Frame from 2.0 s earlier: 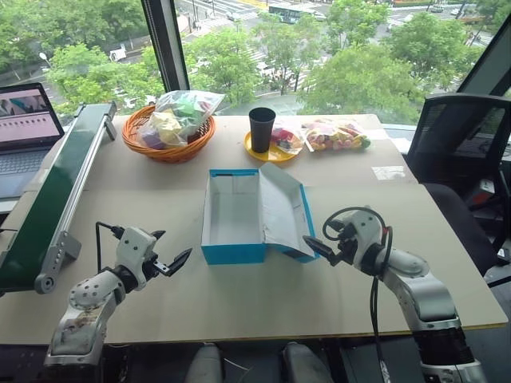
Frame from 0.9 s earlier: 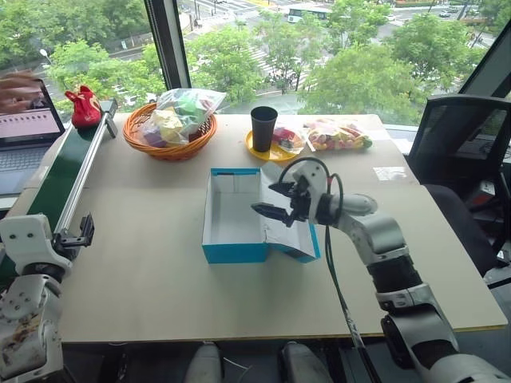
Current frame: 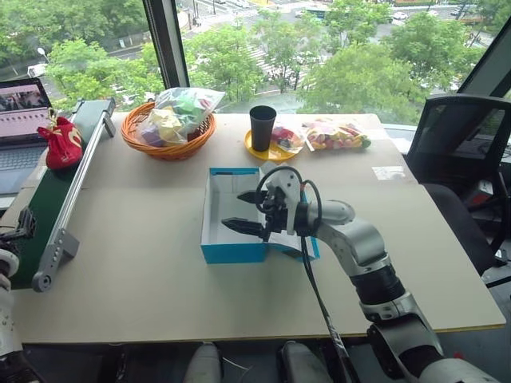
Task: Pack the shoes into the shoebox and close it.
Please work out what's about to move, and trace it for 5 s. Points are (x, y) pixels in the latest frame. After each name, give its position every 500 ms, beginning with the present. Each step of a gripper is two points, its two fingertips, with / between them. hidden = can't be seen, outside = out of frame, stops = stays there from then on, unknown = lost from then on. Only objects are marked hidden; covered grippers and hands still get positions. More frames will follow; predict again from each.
red shoe with yellow laces: (62, 144) (45, 171) (26, 203) (58, 178) (127, 126) (231, 104) (247, 109) (245, 111) (230, 138) (221, 173) (247, 204)
left gripper: (0, 211)/(28, 207) (0, 206)/(40, 209) (0, 199)/(34, 203) (36, 176)/(61, 182) (111, 127)/(127, 131) (211, 109)/(228, 112) (226, 116)/(243, 119) (221, 118)/(240, 122) (192, 139)/(217, 148) (178, 159)/(208, 172) (183, 161)/(213, 175)
right gripper: (221, 221)/(236, 196) (223, 226)/(238, 200) (225, 223)/(240, 197) (227, 219)/(243, 195) (228, 190)/(244, 175) (244, 137)/(250, 132) (246, 120)/(258, 119) (254, 124)/(264, 124) (240, 146)/(248, 143) (230, 175)/(236, 168) (255, 204)/(257, 197)

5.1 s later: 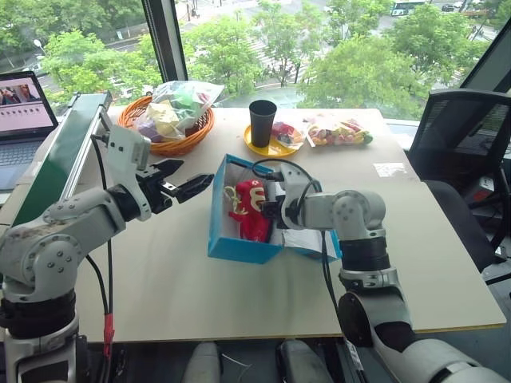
red shoe with yellow laces: (252, 211) (257, 211) (242, 215) (244, 215) (244, 215) (248, 215) (248, 215) (241, 215) stops
red shoe with yellow laces: hidden (77, 99) (68, 120) (57, 144) (45, 172) (70, 178) (181, 145) (268, 134) (271, 143) (260, 159) (238, 189)
blue shoebox with hinged lid: (266, 212) (269, 212) (253, 218) (256, 217) (256, 217) (260, 217) (260, 217) (252, 218) stops
left gripper: (184, 162)/(214, 176) (172, 168)/(204, 182) (56, 201)/(112, 206) (8, 209)/(57, 209) (6, 203)/(54, 201) (49, 191)/(91, 191) (163, 158)/(192, 159) (246, 150)/(271, 156) (252, 156)/(277, 166) (222, 166)/(250, 180) (172, 184)/(200, 203)
right gripper: (260, 210)/(262, 203) (241, 187)/(246, 180) (213, 152)/(237, 139) (213, 215)/(231, 188) (217, 217)/(235, 191) (220, 198)/(237, 180) (235, 162)/(246, 167) (272, 148)/(274, 170) (283, 144)/(285, 162) (273, 151)/(276, 157) (247, 176)/(253, 171)

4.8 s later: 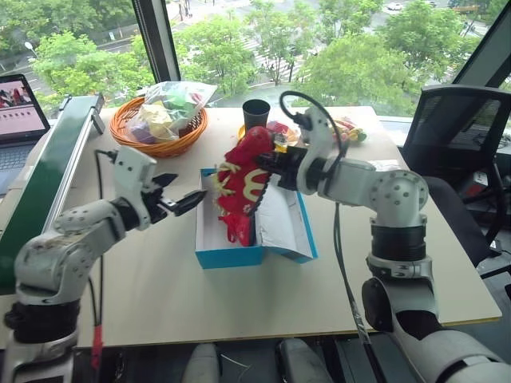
red shoe with yellow laces: (245, 172) (228, 213) (226, 220) (221, 219) stops
left gripper: (178, 175)/(207, 191) (162, 199)/(191, 220) (163, 203)/(192, 225) (174, 208)/(195, 238) (158, 206)/(180, 235) (156, 202)/(182, 232) (167, 204)/(191, 234) (178, 205)/(198, 236) (188, 207)/(205, 239) (196, 203)/(208, 237) (193, 200)/(199, 235)
right gripper: (255, 160)/(262, 156) (233, 199)/(240, 195) (209, 188)/(212, 180) (232, 190)/(240, 185) (213, 200)/(219, 196) (205, 204)/(210, 200) (215, 158)/(220, 154) (237, 160)/(243, 156) (260, 162)/(266, 159) (285, 233)/(291, 229) (290, 261)/(295, 258)

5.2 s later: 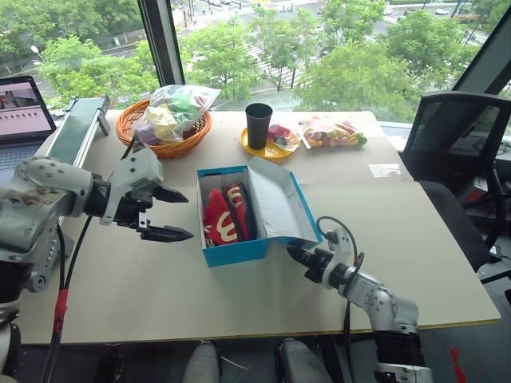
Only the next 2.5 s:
blue shoebox with hinged lid: (255, 212) (255, 197) (237, 200) (225, 212) stops
left gripper: (189, 200)/(194, 235) (185, 196)/(191, 231) (169, 203)/(180, 238) (158, 221)/(177, 255) (166, 234)/(187, 265) (172, 229)/(194, 257)
right gripper: (286, 249)/(291, 246) (299, 212)/(305, 209) (256, 191)/(263, 188) (211, 196)/(218, 192) (210, 211)/(217, 204) (232, 208)/(238, 198)

